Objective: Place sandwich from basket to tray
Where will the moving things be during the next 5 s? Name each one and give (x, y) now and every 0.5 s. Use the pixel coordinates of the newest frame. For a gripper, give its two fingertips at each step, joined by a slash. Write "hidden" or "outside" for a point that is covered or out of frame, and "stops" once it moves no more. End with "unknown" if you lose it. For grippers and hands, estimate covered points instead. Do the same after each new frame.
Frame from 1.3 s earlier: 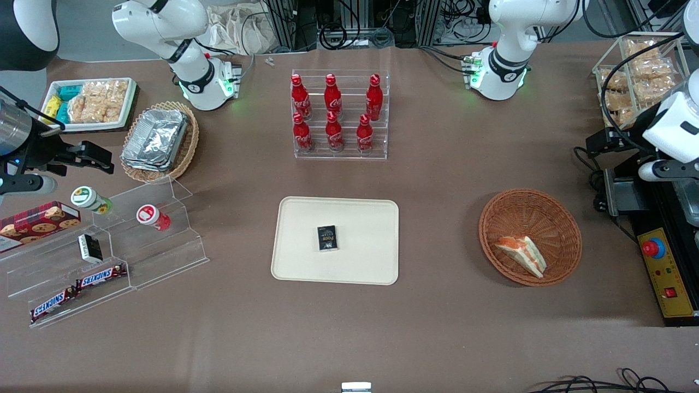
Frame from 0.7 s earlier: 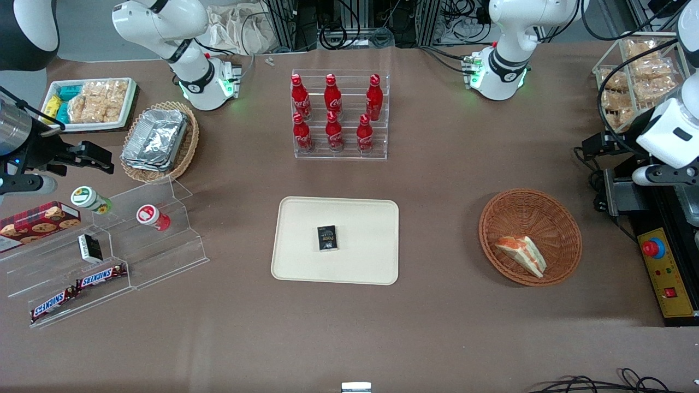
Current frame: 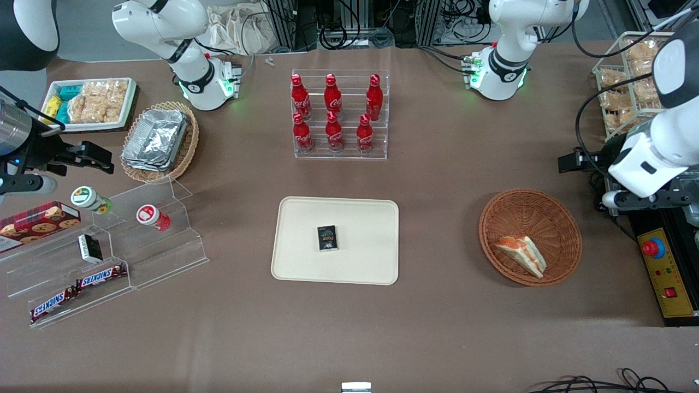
wrapped triangular sandwich: (522, 254) (522, 254) (522, 254) (522, 254) (522, 254) (522, 254) (524, 249) (547, 213) (545, 178) (486, 185) (425, 209)
gripper: (561, 174)/(602, 173) (545, 209)/(579, 202) (535, 236)/(561, 220) (531, 251)/(551, 230) (529, 261)/(546, 239) (524, 265)/(539, 243) (526, 261)/(534, 249) (551, 222)/(558, 216) (563, 164)/(569, 163) (485, 169)/(492, 169) (416, 202)/(422, 203)

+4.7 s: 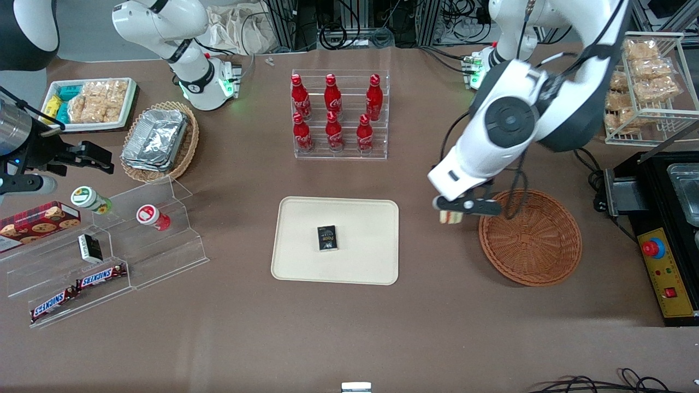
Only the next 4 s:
wrapped triangular sandwich: (451, 195) (405, 219) (392, 224) (384, 233) stops
gripper: (448, 187)/(454, 187) (402, 210)/(407, 211) (389, 218)/(394, 219) (380, 229)/(385, 230) (381, 234)/(389, 235) (388, 222)/(418, 226) (436, 197)/(472, 203) (509, 171)/(550, 178) (565, 157)/(612, 159)

